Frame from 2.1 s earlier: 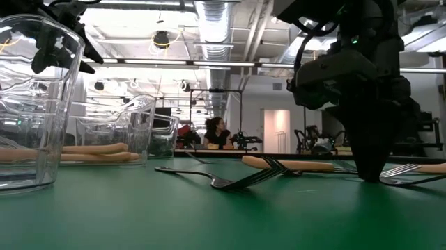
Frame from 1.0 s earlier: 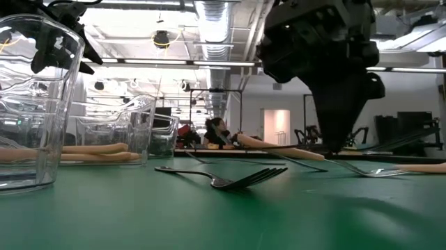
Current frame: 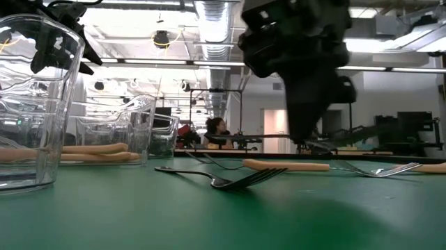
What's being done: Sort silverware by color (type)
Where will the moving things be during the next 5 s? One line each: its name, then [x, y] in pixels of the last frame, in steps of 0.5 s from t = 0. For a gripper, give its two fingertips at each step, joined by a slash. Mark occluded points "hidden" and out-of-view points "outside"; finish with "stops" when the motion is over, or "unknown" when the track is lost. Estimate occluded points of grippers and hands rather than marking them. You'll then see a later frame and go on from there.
black fork: [305, 138] [238, 97] [202, 61] [183, 32] [157, 49] [140, 71] [133, 95] [131, 104] [132, 105] [135, 130] [136, 148]
robot's right gripper: [294, 143]/[295, 143] [215, 97]/[216, 98] [184, 64]/[185, 65] [182, 34]/[183, 35] [152, 45]/[152, 45] [139, 79]/[140, 79] [133, 113]/[134, 114] [134, 115]/[134, 116] [135, 117]/[135, 117] stops

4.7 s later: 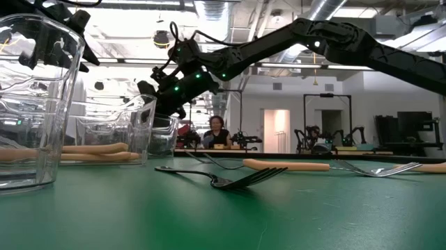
robot's right gripper: [136, 118]/[138, 119] [136, 103]/[139, 104] [166, 58]/[169, 60] [225, 44]/[227, 45] [279, 17]/[281, 18] [360, 39]/[362, 41] [428, 107]/[426, 108] [429, 139]/[406, 139] [418, 170]/[392, 166] [422, 190]/[397, 184] [413, 187]/[405, 185]

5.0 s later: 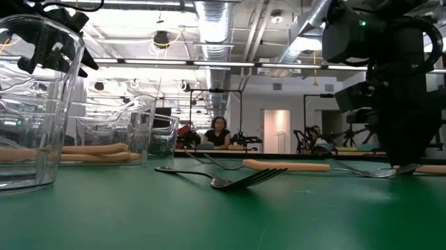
wooden-handled fork: [406, 169] [403, 167] [351, 133] [317, 114] [277, 82] [233, 68] [160, 43] [106, 35] [85, 68] [92, 92] [98, 100]
robot's right gripper: [413, 187]/[405, 185] [406, 175]/[402, 174] [349, 135]/[348, 135] [298, 105]/[298, 106] [262, 74]/[263, 75] [229, 52]/[230, 54] [151, 34]/[153, 36] [97, 16]/[99, 19] [74, 56]/[77, 58] [81, 81]/[83, 82] [91, 89]/[92, 90]

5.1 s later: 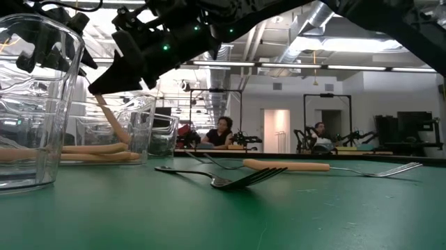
wooden-handled fork: [98, 100] [98, 106] [97, 110] [96, 114] [96, 116] [94, 120] [83, 140] [78, 149] stops
robot's right gripper: [90, 89]/[92, 90] [92, 90]/[93, 91] [88, 107]/[90, 107] [89, 112]/[91, 113] [90, 113]/[93, 114] [88, 112]/[94, 113] [87, 100]/[95, 103] [116, 52]/[121, 56] [194, 59]/[196, 60] [243, 76]/[243, 79] [252, 72]/[252, 76]

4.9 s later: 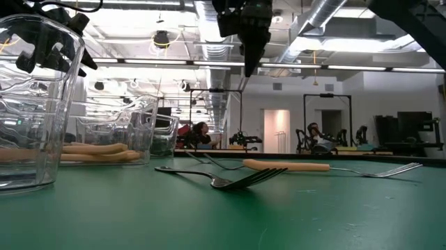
robot's right gripper: [250, 74]/[250, 78] [290, 88]/[289, 91] [273, 132]/[273, 135] [268, 150]/[265, 152] [259, 154]/[256, 154] [229, 119]/[232, 118] [229, 145]/[232, 142] [227, 143]/[230, 141] [217, 156]/[221, 154] [224, 168]/[227, 166] [229, 169]/[231, 169]

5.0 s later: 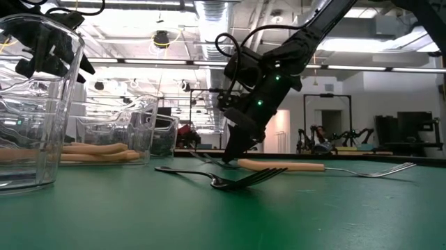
silver fork: [232, 160] [215, 123] [197, 87] [182, 57] [164, 12] hidden hidden [1, 72] [2, 78] [2, 93] [2, 104]
robot's right gripper: [229, 169]/[231, 169] [225, 155]/[225, 155] [192, 91]/[192, 91] [172, 51]/[172, 51] [155, 3]/[155, 3] outside outside outside outside outside outside

